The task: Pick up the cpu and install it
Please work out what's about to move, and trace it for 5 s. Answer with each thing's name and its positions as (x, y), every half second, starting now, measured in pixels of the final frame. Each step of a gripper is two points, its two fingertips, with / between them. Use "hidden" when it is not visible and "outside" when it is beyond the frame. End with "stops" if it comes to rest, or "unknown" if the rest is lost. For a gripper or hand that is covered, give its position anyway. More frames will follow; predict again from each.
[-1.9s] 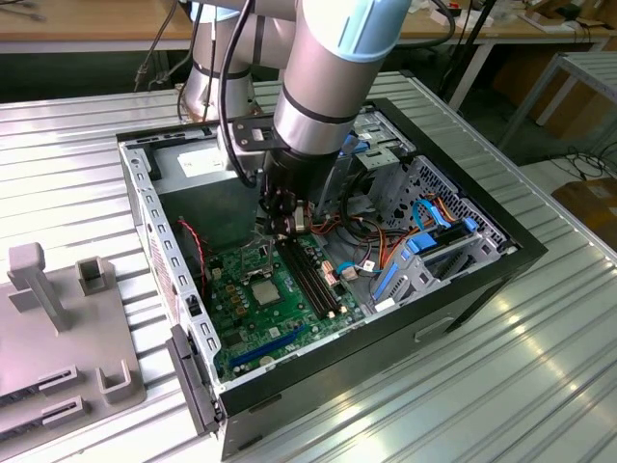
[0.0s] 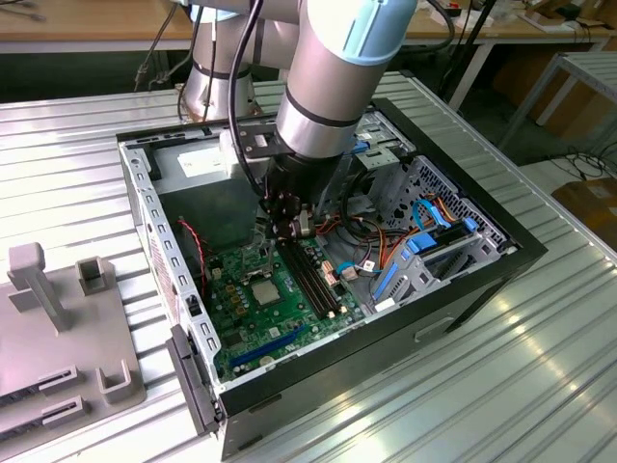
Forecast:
metal CPU socket load plate: (255, 259) (255, 260) (255, 261) (256, 263) (256, 264) (259, 271) (262, 282) (265, 291) stops
gripper: (273, 234)/(273, 235) (274, 236)/(274, 236) (275, 238)/(275, 238) (276, 240)/(276, 240) (277, 242)/(277, 242) (278, 244)/(279, 244) (279, 246)/(280, 246) (280, 247)/(280, 247) (280, 247)/(280, 247) (280, 247)/(280, 247) (276, 249)/(276, 250)

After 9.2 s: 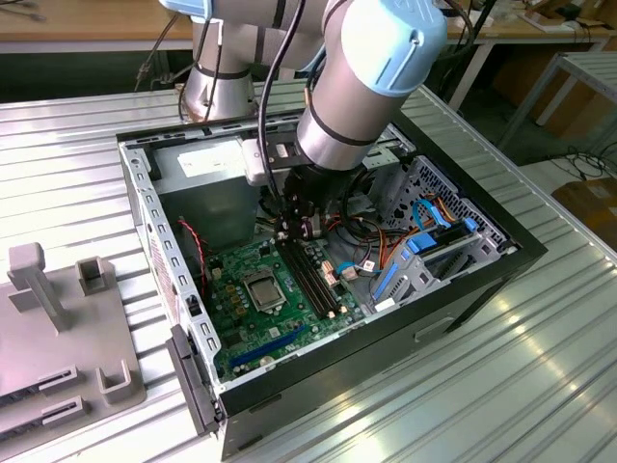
gripper: (282, 229)/(282, 229) (279, 224)/(280, 225) (277, 225)/(277, 225) (274, 227)/(274, 227) (273, 228)/(274, 228) (274, 231)/(275, 231) (276, 234)/(276, 234) (278, 239)/(278, 239) (279, 242)/(280, 243) (276, 243)/(277, 244) (271, 245)/(272, 245)

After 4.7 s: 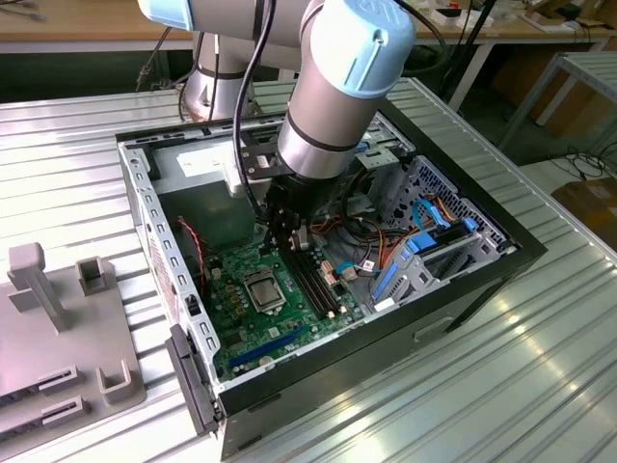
thin metal socket lever: (270, 258) (270, 258) (270, 258) (271, 258) (271, 258) (272, 258) (273, 259) (274, 261) (275, 263) (276, 265) (277, 268)
gripper: (272, 245)/(272, 245) (271, 245)/(271, 245) (271, 245)/(271, 245) (272, 245)/(272, 245) (277, 243)/(277, 244) (277, 244)/(277, 244) (279, 246)/(279, 247) (281, 252)/(282, 252) (284, 256)/(284, 257) (286, 260)/(286, 261) (288, 264)/(288, 264)

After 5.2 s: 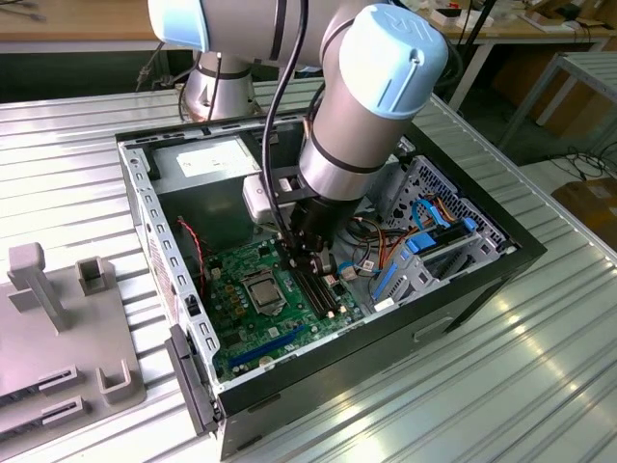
gripper: (289, 266)/(289, 266) (290, 269)/(290, 269) (290, 270)/(290, 270) (289, 271)/(289, 271) (289, 272)/(289, 273) (289, 274)/(290, 274) (290, 276)/(290, 276) (290, 278)/(290, 278) (290, 279)/(291, 280) stops

